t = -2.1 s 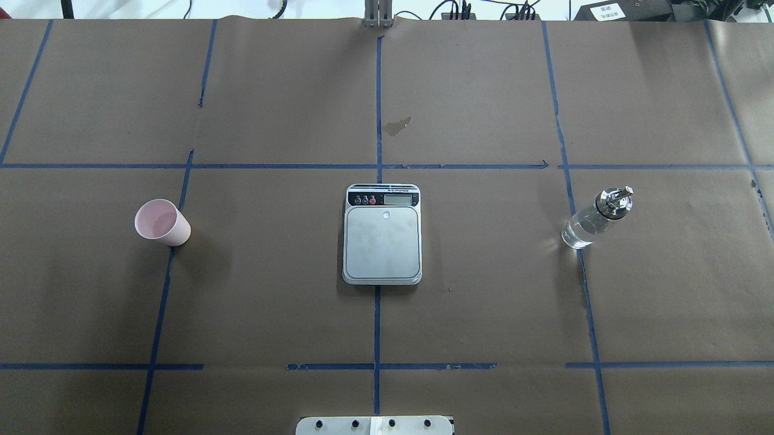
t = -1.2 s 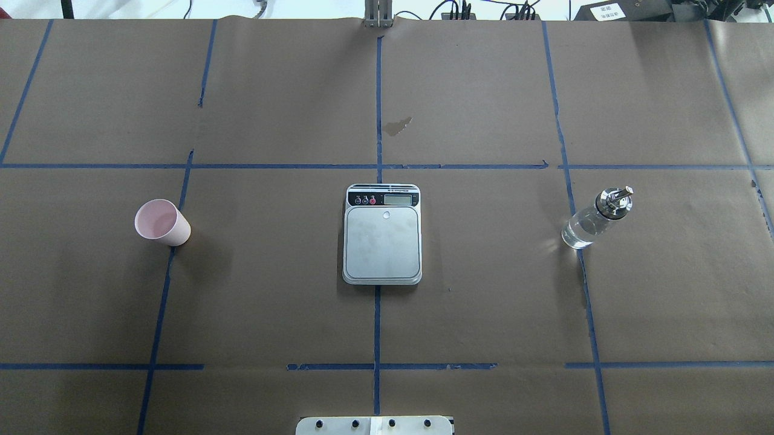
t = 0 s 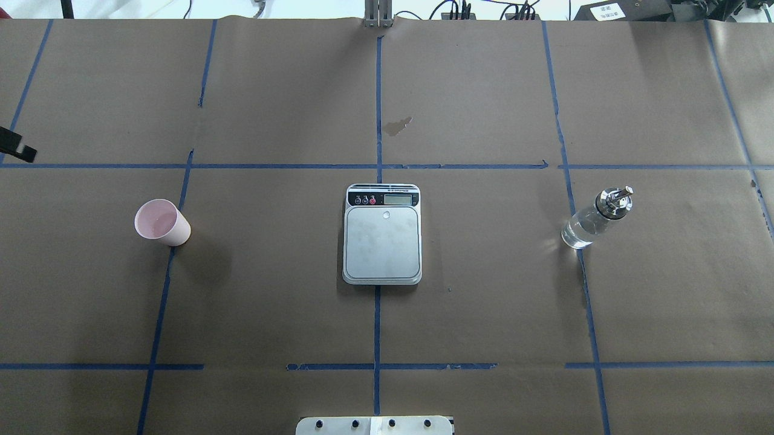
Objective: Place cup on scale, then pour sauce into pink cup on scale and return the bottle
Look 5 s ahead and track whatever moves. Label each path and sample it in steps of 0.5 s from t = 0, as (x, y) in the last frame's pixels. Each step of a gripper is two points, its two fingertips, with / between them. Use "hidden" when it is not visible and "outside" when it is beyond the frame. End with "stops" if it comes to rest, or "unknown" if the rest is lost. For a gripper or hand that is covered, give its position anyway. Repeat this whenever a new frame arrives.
pink cup: (162, 222) (162, 222) (162, 222) (162, 222) (171, 216) (184, 207) (196, 198) (248, 204) (320, 219) (380, 231) (382, 230)
robot's left gripper: outside/(34, 158) (80, 180)/(124, 184) (97, 194)/(140, 196) (119, 210)/(161, 212) (128, 217)/(161, 219) (140, 225)/(155, 226) (159, 215)/(161, 215) (254, 191)/(256, 191) (341, 222)/(343, 221) (359, 234)/(361, 234) (359, 235)/(370, 235)

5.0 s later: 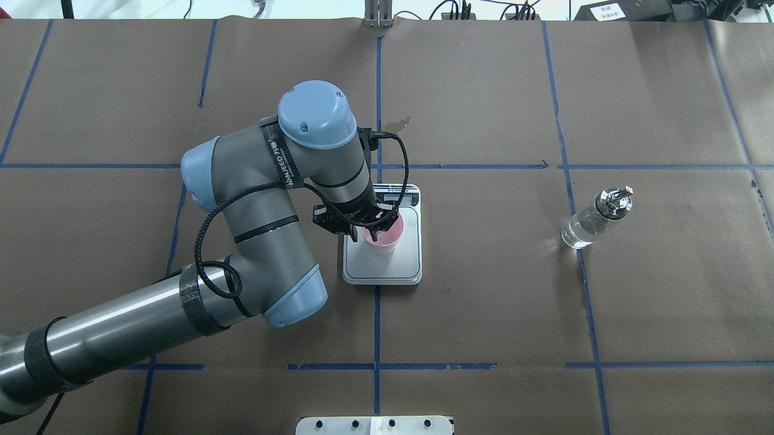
robot's left gripper: (360, 235)/(368, 235) (333, 225)/(373, 223) (301, 201)/(351, 197) (277, 172)/(327, 165) (236, 157)/(283, 154) (191, 150)/(236, 153) (146, 140)/(190, 150) (135, 136)/(180, 147) (133, 134)/(178, 145) stops
robot's right gripper: outside (744, 187)/outside (692, 228)/(734, 224) (616, 270)/(661, 269) (583, 258)/(630, 257) (575, 236)/(623, 235) (583, 227)/(629, 226) (574, 227)/(621, 224) (570, 227)/(617, 223) (572, 218)/(618, 214) (569, 216)/(615, 212)

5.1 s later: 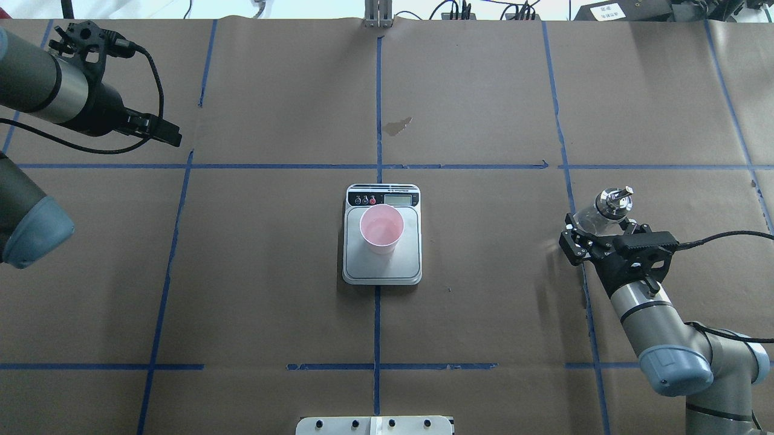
clear glass bottle with metal spout: (596, 219) (595, 217) (578, 207) (532, 189) (498, 178) (477, 189) (481, 192) (474, 193) (468, 191) stops
robot's left gripper: (131, 129)/(177, 140) (131, 129)/(177, 140) (125, 133)/(171, 144) (102, 137)/(148, 151) (58, 123)/(104, 144) (48, 119)/(94, 141) (46, 121)/(92, 142) (44, 126)/(89, 147) (42, 130)/(88, 151) stops
robot's right gripper: (569, 216)/(614, 212) (571, 211)/(604, 206) (552, 204)/(583, 195) (513, 185)/(546, 174) (481, 176)/(512, 163) (468, 189)/(491, 171) (476, 191)/(491, 172) (471, 192)/(482, 172) (464, 189)/(470, 168) (466, 189)/(465, 167) (469, 187)/(463, 165)

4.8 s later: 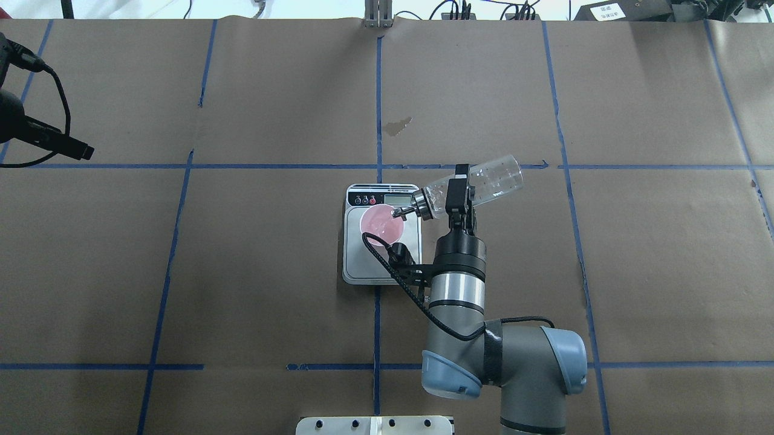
clear glass bottle with metal spout: (466, 188) (467, 186) (468, 186) (464, 196) (462, 203) (502, 212) (576, 222) (593, 230) stops
robot's right gripper: (468, 188)/(463, 166) (470, 185)/(463, 164) (471, 185)/(466, 163) (461, 195)/(470, 174) (444, 201)/(474, 186) (481, 208)/(516, 202) (552, 215)/(584, 212) (568, 222)/(601, 220) (570, 225)/(602, 222) (570, 227)/(603, 224) (566, 231)/(611, 227)

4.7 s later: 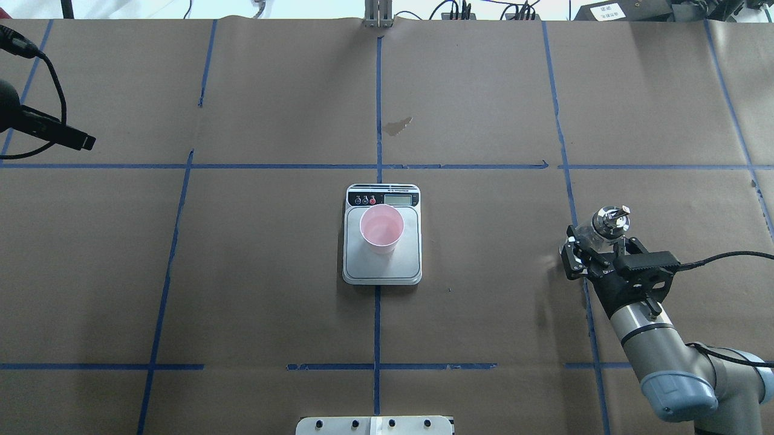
robot's left gripper: (44, 123)/(90, 143) (41, 122)/(88, 142) (34, 118)/(82, 137) (31, 115)/(79, 135) (28, 113)/(76, 133) (27, 113)/(75, 133) (27, 117)/(75, 135) (27, 122)/(74, 139) (0, 140)/(43, 157) outside outside
robot's right gripper: (570, 228)/(603, 225) (567, 231)/(613, 227) (571, 235)/(618, 231) (564, 242)/(611, 237) (572, 270)/(619, 261) (603, 296)/(649, 283) (636, 281)/(684, 271) (688, 240)/(738, 231) (759, 190)/outside outside outside

